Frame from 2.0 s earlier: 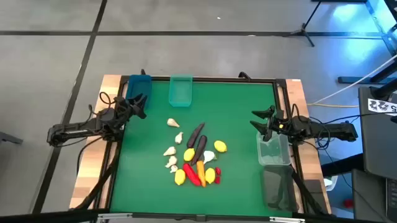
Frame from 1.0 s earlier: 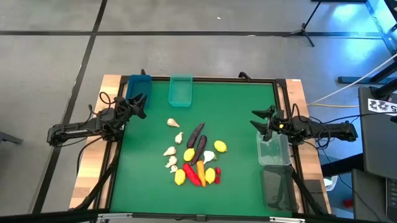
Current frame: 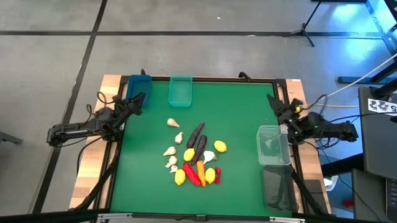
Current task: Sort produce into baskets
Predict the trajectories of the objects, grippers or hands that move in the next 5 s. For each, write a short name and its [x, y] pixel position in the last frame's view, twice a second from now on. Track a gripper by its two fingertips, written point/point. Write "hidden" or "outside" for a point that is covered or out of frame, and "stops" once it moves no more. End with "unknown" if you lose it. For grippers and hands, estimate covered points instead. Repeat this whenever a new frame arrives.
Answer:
yellow lemon: [220, 146] [220, 146] [220, 146] [220, 146] [220, 146] hidden hidden hidden hidden [276, 174] [277, 175]
robot's left gripper: [144, 93]/[145, 94] [134, 86]/[131, 90] [150, 96]/[153, 101] [151, 99]/[154, 104] stops
robot's right gripper: [271, 96]/[269, 94] [269, 84]/[272, 77] [228, 122]/[234, 112] [218, 145]/[222, 134] [215, 150]/[222, 137] [217, 147]/[223, 137] [220, 145]/[223, 140] [233, 154]/[237, 149] [270, 176]/[276, 172] [274, 180]/[283, 176] [251, 174]/[257, 167]

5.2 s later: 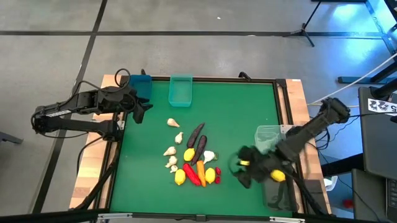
yellow lemon: [210, 175] hidden hidden [211, 179] [213, 182] [214, 184] hidden hidden hidden hidden hidden
robot's right gripper: [231, 174]/[235, 165] [209, 178]/[215, 172] [206, 176]/[215, 171] [206, 175]/[215, 173] [206, 179]/[215, 175] [205, 175]/[214, 171] [211, 180]/[220, 176] [210, 182]/[219, 178] [210, 186]/[220, 181] [211, 184]/[217, 181] [215, 181]/[222, 177]

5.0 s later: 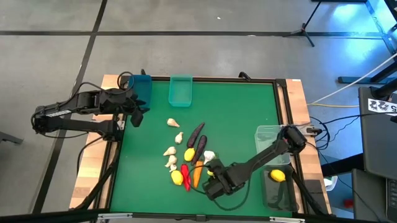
robot's right gripper: [215, 181]/[222, 177] [251, 187]/[259, 183] [276, 195]/[285, 192] [273, 192]/[282, 189] [270, 189]/[281, 185] [239, 167]/[248, 162] [195, 152]/[199, 141] [183, 155]/[183, 143] [183, 159]/[180, 148] [191, 158]/[186, 147] [192, 158]/[187, 149]

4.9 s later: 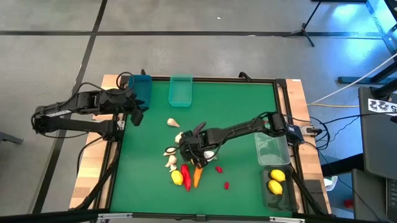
robot's right gripper: [190, 158]/[186, 148] [194, 159]/[190, 150] [191, 156]/[189, 149] [202, 160]/[201, 152] [223, 181]/[225, 172] [245, 201]/[251, 194] [283, 193]/[291, 188] [279, 197]/[286, 193] [275, 199]/[282, 195] [276, 199]/[283, 195] [272, 201]/[285, 194]

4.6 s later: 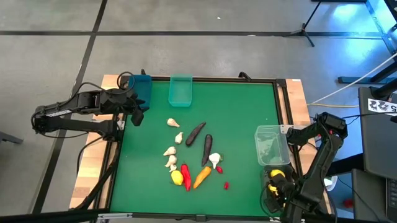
yellow lemon: [177, 178] [177, 178] [177, 178] [177, 178] [177, 178] hidden [177, 178] [178, 177] [200, 185] [223, 192] [246, 201]
robot's right gripper: [275, 200]/[283, 196] [269, 199]/[282, 192] [233, 167]/[243, 158] [186, 167]/[193, 156] [167, 174]/[172, 160] [170, 178]/[177, 164] [175, 181]/[182, 169] [176, 180]/[182, 171] [173, 180]/[179, 172] [200, 184]/[208, 177] [243, 206]/[253, 203]

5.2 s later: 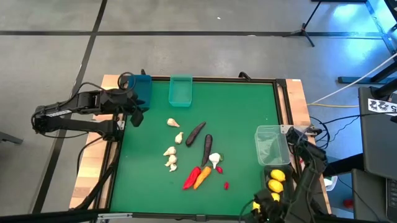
yellow lemon: [258, 206] hidden hidden hidden hidden hidden hidden [285, 195] stops
robot's right gripper: [255, 212]/[265, 209] [272, 191]/[283, 187] [281, 195]/[291, 191] [282, 199]/[291, 194] [281, 196]/[291, 191] [279, 201]/[294, 193] [248, 186]/[259, 179] [214, 155]/[224, 143] [209, 163]/[215, 150] [212, 163]/[217, 150] [215, 161]/[219, 151]

